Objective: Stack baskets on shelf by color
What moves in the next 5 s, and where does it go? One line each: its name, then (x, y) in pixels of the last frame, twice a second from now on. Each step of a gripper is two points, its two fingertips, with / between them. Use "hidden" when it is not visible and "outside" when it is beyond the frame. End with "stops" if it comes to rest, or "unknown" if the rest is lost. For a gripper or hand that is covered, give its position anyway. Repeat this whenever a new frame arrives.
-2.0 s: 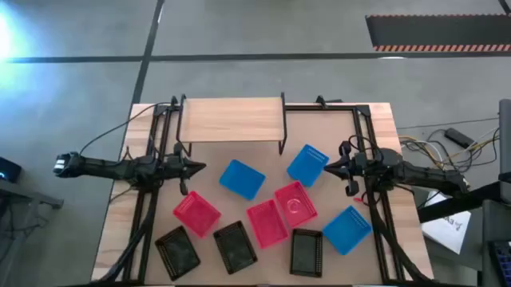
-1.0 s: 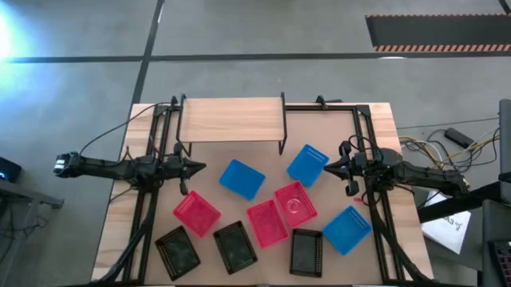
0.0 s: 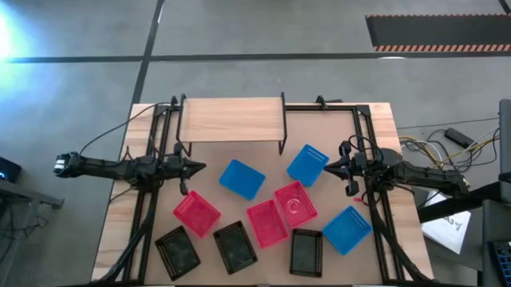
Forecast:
blue plastic basket: (242, 179) (242, 179) (242, 179) (243, 179) (245, 179) (248, 179) (244, 169) (233, 145) (212, 120) (196, 113) (195, 114)
robot's left gripper: (207, 167)/(207, 167) (201, 156)/(201, 156) (210, 162)/(210, 162) (219, 180)/(219, 182) (225, 168)/(218, 173) (232, 175)/(227, 177) (234, 188)/(234, 188) (236, 185)/(236, 185) (206, 127)/(206, 127) (198, 129)/(198, 129) (195, 126)/(197, 133)

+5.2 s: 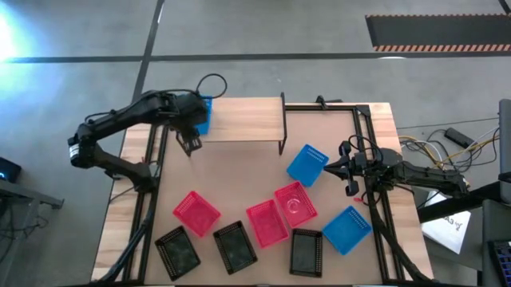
red plastic basket: (196, 214) (196, 214) (196, 214) (196, 213) (199, 206) (218, 203) (231, 160) (231, 110) stops
robot's left gripper: (194, 125)/(196, 133) (205, 177)/(206, 184) (207, 219)/(212, 226) (204, 222)/(211, 231) (204, 220)/(205, 223) (210, 223)/(210, 223) (235, 165)/(235, 165) (227, 124)/(227, 124) (228, 124)/(228, 124) (228, 123)/(229, 128) (232, 140)/(233, 150)

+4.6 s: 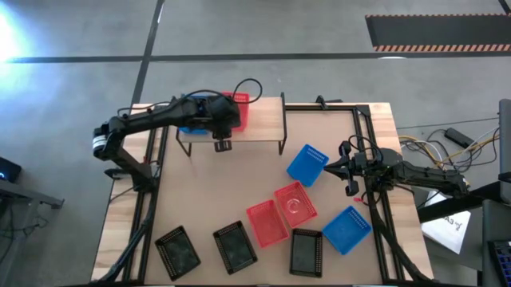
black plastic basket: (236, 247) (236, 247) (236, 247) (236, 247) (236, 247) (231, 237) (224, 220) (261, 167) (266, 112) stops
robot's left gripper: (229, 122)/(230, 129) (233, 155)/(233, 164) (242, 223)/(242, 233) (245, 255)/(243, 265) (245, 266)/(245, 276) (234, 250)/(235, 259) (222, 240)/(222, 240) (255, 186)/(255, 186) (264, 131)/(264, 131) (265, 131)/(265, 131) (263, 127)/(263, 129)

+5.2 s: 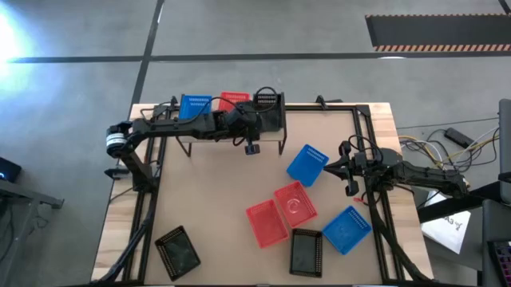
robot's left gripper: (262, 124)/(263, 129) (260, 118)/(262, 125) (244, 151)/(247, 159) (227, 166)/(230, 173) (247, 197)/(249, 204) (249, 196)/(251, 203) (245, 174)/(248, 180) (242, 178)/(245, 185) (233, 178)/(236, 184) (233, 179)/(236, 185) (236, 181)/(239, 187)
robot's right gripper: (324, 169)/(324, 168) (324, 169)/(324, 168) (324, 169)/(324, 168) (324, 169)/(324, 168) (324, 169)/(324, 168) (324, 169)/(324, 168) (329, 162)/(329, 162) (316, 165)/(316, 163) (310, 177)/(312, 170) (303, 185)/(304, 178) (304, 182)/(304, 181)

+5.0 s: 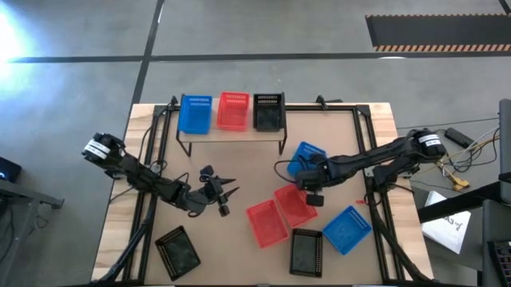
blue plastic basket: (306, 163) (271, 178) (235, 194) (217, 199) (210, 196) (210, 196) (210, 196) (209, 196) (206, 194) (202, 145) (194, 98)
robot's left gripper: (236, 181)/(239, 187) (238, 184)/(240, 191) (219, 194)/(221, 203) (211, 202)/(214, 210) (212, 205)/(215, 213) (229, 202)/(230, 209) (220, 212)/(222, 219) (213, 211)/(215, 215) (208, 217)/(208, 217) (208, 168)/(208, 168) (195, 121)/(195, 121)
robot's right gripper: (304, 182)/(304, 181) (293, 186)/(293, 186) (246, 211)/(246, 210) (224, 209)/(224, 208) (250, 208)/(250, 199) (295, 211)/(296, 203) (303, 207)/(304, 202) (310, 223)/(310, 218) (327, 242)/(326, 238) (327, 235)/(327, 231) (319, 224)/(319, 220)

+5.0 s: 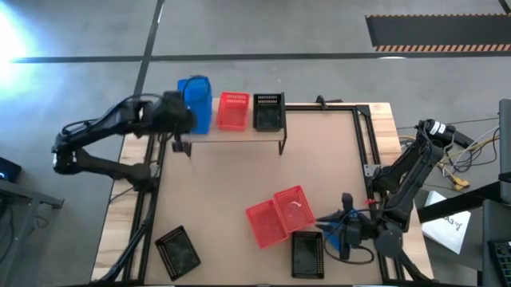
blue plastic basket: (194, 98) (196, 112) (196, 116) stops
red plastic basket: (267, 223) (267, 223) (267, 223) (267, 223) (267, 223) (265, 220) (260, 211) (254, 203) (249, 198) (244, 194) (240, 191)
robot's left gripper: (195, 121)/(195, 121) (190, 129)/(190, 129) (191, 128)/(191, 131) (191, 120)/(193, 129) (225, 143)/(225, 153) (257, 194)/(256, 204) (261, 213)/(261, 222) (236, 178)/(238, 186) (259, 196)/(260, 205) (267, 217)/(267, 226) (258, 203)/(260, 213)
robot's right gripper: (319, 224)/(319, 220) (318, 223)/(318, 219) (318, 223)/(318, 219) (314, 216)/(314, 213) (304, 209)/(304, 202) (306, 211)/(306, 201) (302, 208)/(304, 200) stops

